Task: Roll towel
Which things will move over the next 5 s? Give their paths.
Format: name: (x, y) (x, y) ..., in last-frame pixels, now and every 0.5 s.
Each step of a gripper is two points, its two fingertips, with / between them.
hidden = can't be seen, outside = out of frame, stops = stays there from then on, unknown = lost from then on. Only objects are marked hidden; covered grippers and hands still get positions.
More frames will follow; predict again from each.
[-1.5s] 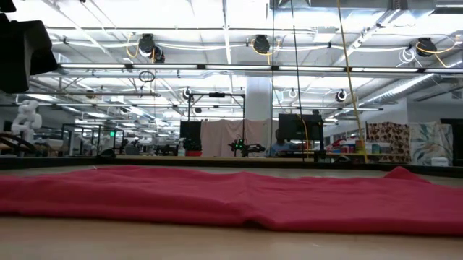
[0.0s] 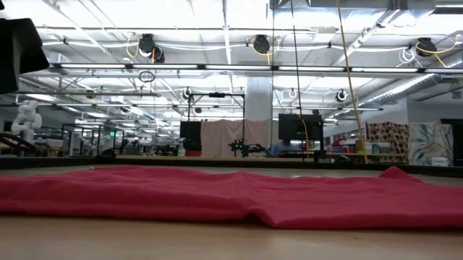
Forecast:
red towel: (236, 196) (238, 197) (240, 198) (241, 199) (242, 199) (242, 199) (242, 198) (240, 197) (237, 177) (232, 129) (231, 117)

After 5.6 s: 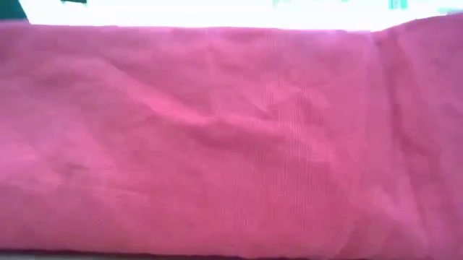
red towel: (231, 140) (231, 105) (227, 144) (220, 165) (218, 165) (214, 167) (212, 176) (218, 184) (224, 190) stops
left gripper: (9, 35)/(17, 35) outside (12, 37)/(22, 37) (18, 71)/(28, 70) (25, 79)/(34, 76) (35, 83)/(44, 81) (51, 97)/(59, 95) (48, 121)/(56, 119) (29, 150)/(38, 149) (25, 163)/(35, 162) (31, 165)/(41, 164)

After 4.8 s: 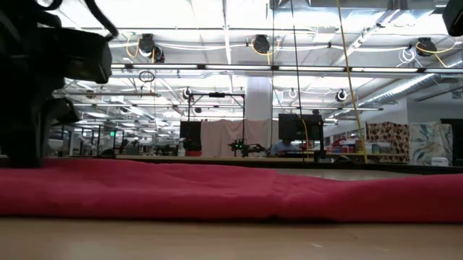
red towel: (227, 192) (228, 190) (228, 188) (229, 186) (233, 185) stops
left gripper: (26, 168)/(36, 167) (39, 161)/(48, 159) (52, 154)/(59, 152) (65, 147)/(71, 144) (81, 148)/(85, 145) (78, 139)/(83, 137) (74, 129)/(81, 126) (95, 118)/(101, 116) (109, 105)/(113, 103) outside outside
right gripper: outside outside outside outside outside outside outside outside (365, 137)/(363, 131) (332, 55)/(331, 48) (298, 91)/(297, 85)

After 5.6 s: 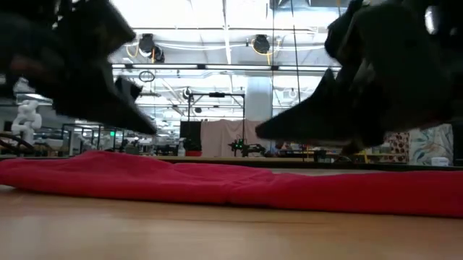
red towel: (235, 185) (275, 184) (273, 183) (280, 182) (304, 181) (306, 181) (312, 180) (316, 180) stops
left gripper: (153, 134)/(156, 131) (143, 173)/(149, 171) (161, 118)/(164, 115) (115, 165)/(120, 164) (164, 145)/(168, 143) (156, 160)/(160, 158) (172, 165)/(176, 163) (180, 150)/(184, 148) (173, 160)/(178, 158) (187, 144)/(190, 142) (166, 95)/(169, 92)
right gripper: (258, 135)/(256, 129) (258, 160)/(256, 154) (211, 113)/(209, 108) (214, 148)/(211, 143) (222, 139)/(220, 134) (249, 157)/(247, 153) (253, 159)/(251, 156) (229, 169)/(227, 166) (216, 142)/(214, 137) (214, 131)/(211, 127) (226, 164)/(224, 161)

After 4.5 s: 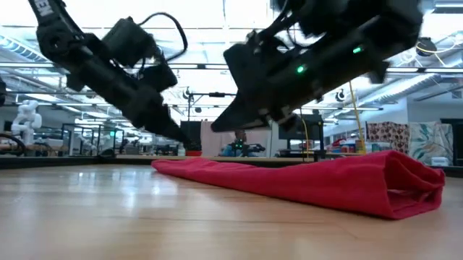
red towel: (317, 181) (317, 181) (317, 181) (317, 181) (298, 176) (307, 176) stops
left gripper: (187, 144)/(190, 142) (166, 95)/(169, 92) (144, 123)/(148, 120) (148, 115)/(153, 111) (145, 116)/(148, 113) (137, 119)/(140, 116) (155, 104)/(158, 100) (177, 94)/(181, 89) (206, 90)/(210, 84) (249, 87)/(253, 75) (252, 91)/(257, 79)
right gripper: (214, 131)/(211, 127) (226, 164)/(224, 161) (252, 166)/(248, 163) (206, 161)/(203, 158) (245, 167)/(241, 165) (258, 136)/(255, 134) (290, 138)/(284, 135) (340, 141)/(324, 135) (417, 142)/(378, 136) (397, 192)/(365, 167) (383, 193)/(352, 162)

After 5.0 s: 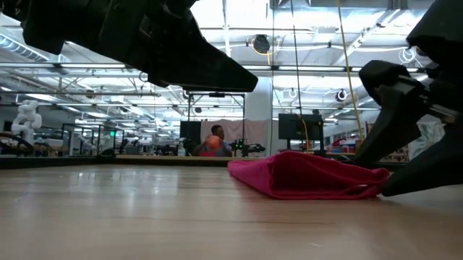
red towel: (307, 176) (295, 166) (284, 156) (274, 149) (271, 149) (271, 148) (271, 149) (272, 146) (283, 144) (294, 153) (303, 168)
left gripper: (252, 91)/(257, 79) (235, 109)/(242, 94) (217, 127)/(228, 109) (204, 141)/(216, 120) (212, 145)/(221, 114) (241, 164)/(234, 121) (239, 149)/(235, 127) (242, 128)/(238, 120) (250, 119)/(245, 113) (253, 140)/(246, 134) (248, 157)/(240, 151)
right gripper: (383, 193)/(352, 162) (358, 171)/(339, 148) (333, 149)/(327, 134) (312, 131)/(316, 123) (307, 131)/(311, 122) (306, 130)/(311, 122) (307, 132)/(311, 124) (309, 133)/(313, 125) (329, 129)/(332, 119) (347, 130)/(349, 118) (357, 140)/(351, 125)

